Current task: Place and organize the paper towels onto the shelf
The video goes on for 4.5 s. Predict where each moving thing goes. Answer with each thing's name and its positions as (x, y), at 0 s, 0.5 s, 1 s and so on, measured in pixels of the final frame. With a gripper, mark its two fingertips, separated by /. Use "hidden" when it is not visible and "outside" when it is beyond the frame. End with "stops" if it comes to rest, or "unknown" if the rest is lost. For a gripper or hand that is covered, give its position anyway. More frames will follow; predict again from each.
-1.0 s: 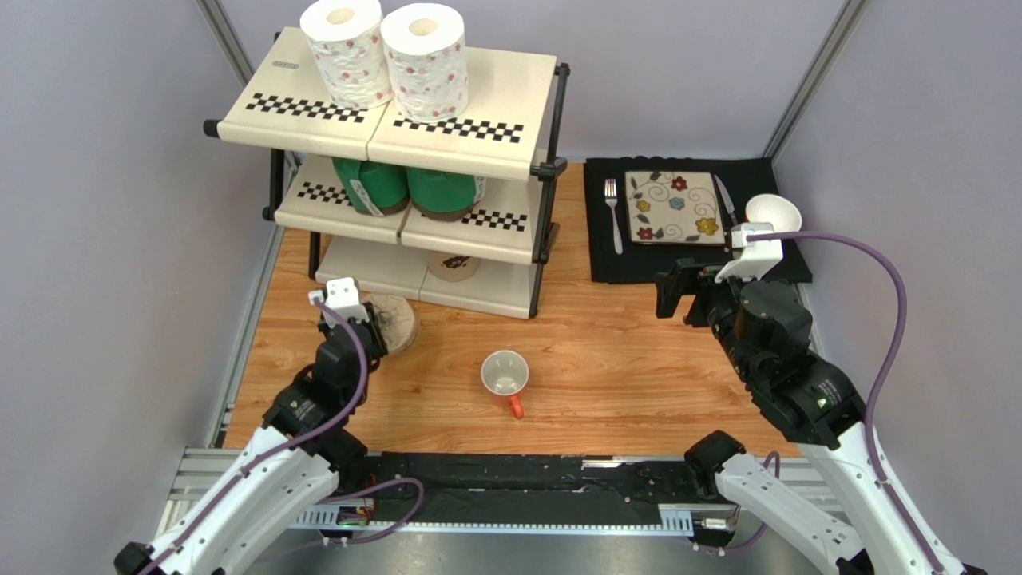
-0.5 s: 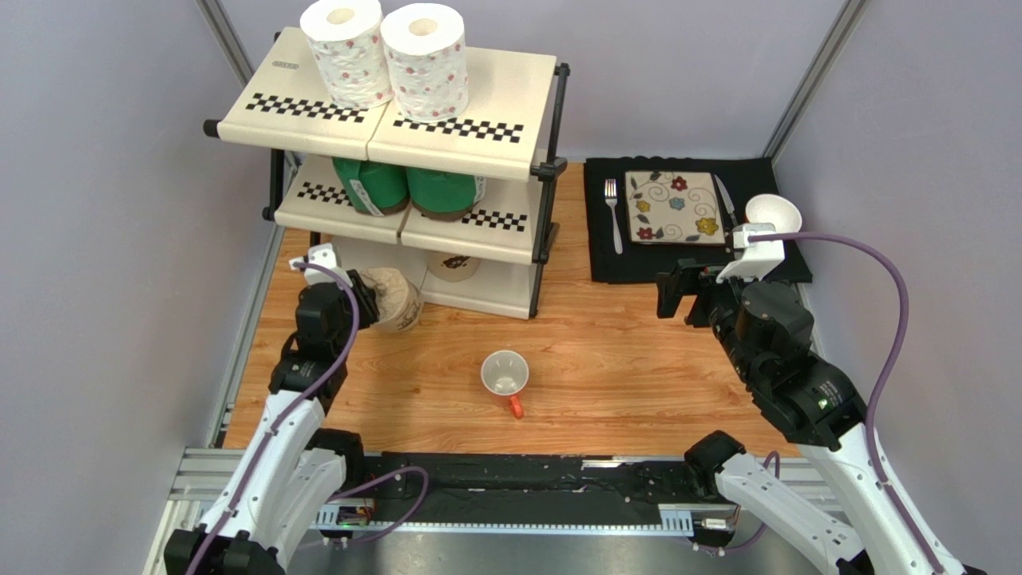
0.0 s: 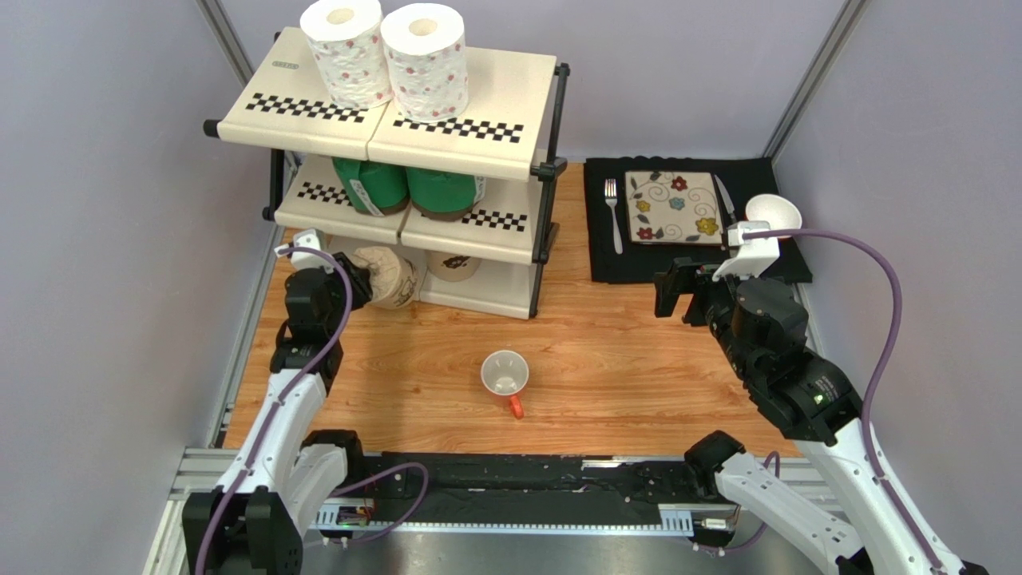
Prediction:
brown wrapped paper towel roll: (385, 278) (385, 269) (389, 262) (393, 259) (395, 258) stops
robot's left gripper: (352, 275)/(365, 270) (351, 264)/(363, 259) (352, 257)/(363, 251) (358, 260)/(369, 254) (361, 257)/(371, 251) (360, 254)/(370, 248) (353, 257)/(379, 241) (345, 258)/(376, 239) (335, 263)/(367, 243) (326, 306)/(363, 284)

